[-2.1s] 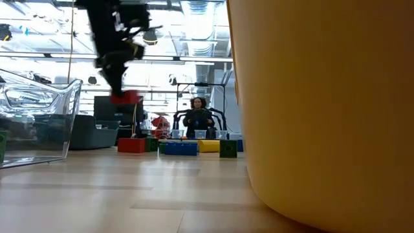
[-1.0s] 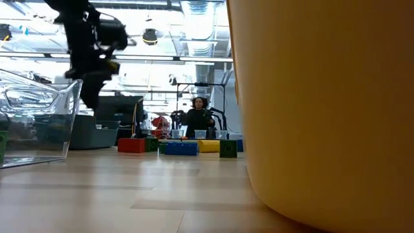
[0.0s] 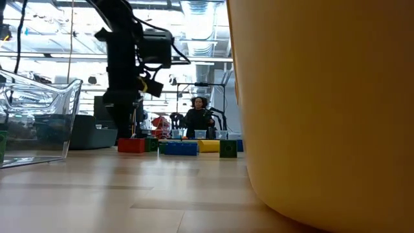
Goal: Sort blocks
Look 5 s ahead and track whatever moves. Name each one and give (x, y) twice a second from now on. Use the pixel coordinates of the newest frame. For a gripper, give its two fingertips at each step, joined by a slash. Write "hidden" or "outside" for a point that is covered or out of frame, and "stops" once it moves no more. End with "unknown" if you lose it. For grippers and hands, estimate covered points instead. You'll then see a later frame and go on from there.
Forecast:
red block: (131, 146) (131, 146) (131, 146) (129, 146) (127, 145) (136, 125) (168, 96) (179, 79) (173, 60) (137, 67) (97, 96)
robot's left gripper: (127, 135)/(126, 139) (134, 134)/(128, 139) (136, 137)/(131, 140) (138, 140)/(132, 143) (128, 154)/(123, 157) (141, 131)/(139, 133) (176, 102)/(175, 103) (187, 84)/(187, 84) (196, 54)/(195, 52) (147, 70)/(147, 70) (97, 101)/(98, 102)

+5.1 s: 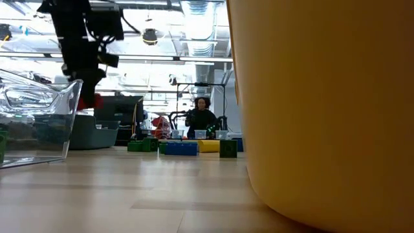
red block: (89, 102) (82, 107) hidden hidden hidden hidden hidden hidden hidden hidden hidden
green block: (151, 145) (151, 145) (151, 145) (151, 145) (151, 145) (152, 145) (115, 85) (78, 25) (1, 107) hidden hidden
robot's left gripper: (91, 106)/(93, 108) (85, 112)/(88, 114) (104, 99)/(107, 100) (143, 121)/(146, 122) (152, 138)/(155, 140) (150, 148)/(152, 150) (151, 132)/(151, 133) (85, 41)/(78, 32) outside (105, 72)/(99, 70) (134, 113)/(137, 114)

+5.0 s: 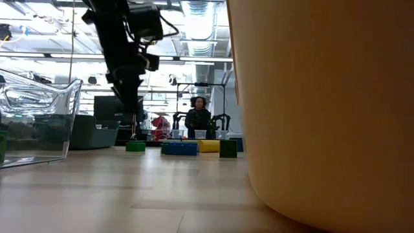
green block: (135, 146) (135, 146) (135, 146) (133, 136) (75, 65) (16, 57) (14, 151) stops
robot's left gripper: (134, 113)/(137, 114) (137, 136)/(144, 140) (135, 148)/(142, 153) (137, 143)/(139, 145) (101, 52)/(93, 38) (28, 68)/(10, 53) (29, 109)/(6, 103) (91, 59)/(76, 43) (169, 80)/(167, 76) (183, 130)/(180, 133) (190, 144)/(184, 147)
robot's right gripper: (292, 53)/(294, 55) (290, 51)/(293, 53) (290, 52)/(293, 54) (290, 52)/(293, 54) (291, 53)/(294, 54) (290, 53)/(293, 54) (290, 53)/(293, 54) (290, 52)/(293, 54) (305, 74)/(307, 75) (307, 63)/(309, 64) (307, 63)/(309, 64)

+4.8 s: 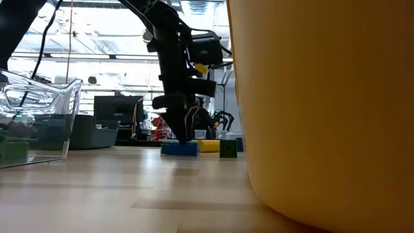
long blue block: (181, 149) (180, 149) (179, 149) (179, 149) (179, 149) (193, 125) hidden hidden hidden hidden hidden
robot's left gripper: (189, 142)/(184, 146) (192, 123)/(187, 125) (185, 134)/(180, 135) (187, 142)/(182, 144) (184, 150)/(179, 155) (195, 130)/(194, 131) (241, 28)/(239, 23) (291, 48)/(292, 42) (295, 66)/(295, 60) (240, 42)/(239, 42) (214, 90)/(217, 87)
robot's right gripper: (307, 63)/(309, 64) (307, 63)/(309, 64) (307, 63)/(309, 64) (307, 63)/(309, 64) (307, 63)/(309, 64) (307, 63)/(309, 64) (305, 65)/(307, 66) (296, 65)/(299, 66) (294, 68)/(297, 69) (283, 91)/(287, 92) (271, 63)/(276, 66)

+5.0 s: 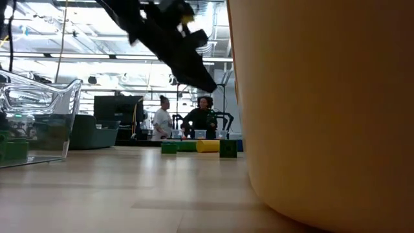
green block: (228, 149) (228, 149) (228, 149) (228, 149) (228, 149) (227, 142) (211, 125) (135, 77) (45, 84) (10, 137) (12, 137)
robot's left gripper: (214, 90)/(217, 87) (227, 119)/(231, 119) (218, 122)/(218, 123) (223, 115)/(218, 116) (230, 134)/(229, 136) (230, 154)/(229, 158) (225, 122)/(224, 123) (131, 60)/(124, 54) (10, 54)/outside (5, 115)/outside (46, 104)/(26, 106)
robot's right gripper: (271, 63)/(276, 66) (283, 43)/(286, 48) (291, 41)/(293, 46) (298, 41)/(300, 47) (287, 46)/(290, 51) (288, 44)/(291, 50) (287, 43)/(290, 50) (291, 40)/(293, 48) (285, 53)/(288, 58) (284, 35)/(286, 44) (289, 31)/(289, 40)

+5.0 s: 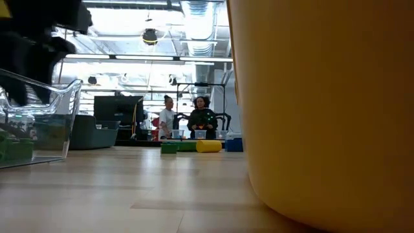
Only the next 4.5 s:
green block: (19, 151) (57, 150) (50, 150) (44, 150) stops
green block: (169, 148) (169, 148) (169, 148) (169, 148) (169, 148) (169, 146) (171, 135) (173, 124) (165, 104) (114, 49)
clear plastic bin: (31, 119) (56, 119) (51, 119) (47, 119) stops
green block: (1, 148) (30, 147) (21, 147) (14, 148) stops
robot's left gripper: (46, 104)/(26, 106) (121, 85)/(112, 88) (162, 46)/(159, 46) (193, 69)/(194, 69) (180, 99)/(180, 99) (176, 132)/(178, 133) (167, 145)/(170, 147) (171, 151)/(172, 153) (182, 102)/(183, 101) (138, 37)/(129, 28)
robot's right gripper: (289, 31)/(289, 40) (273, 24)/(275, 31) (267, 42)/(270, 47) (267, 55)/(269, 59) (277, 57)/(279, 60) (271, 44)/(271, 48) (273, 38)/(272, 43) (272, 37)/(271, 42) (273, 41)/(273, 45) (272, 41)/(273, 47)

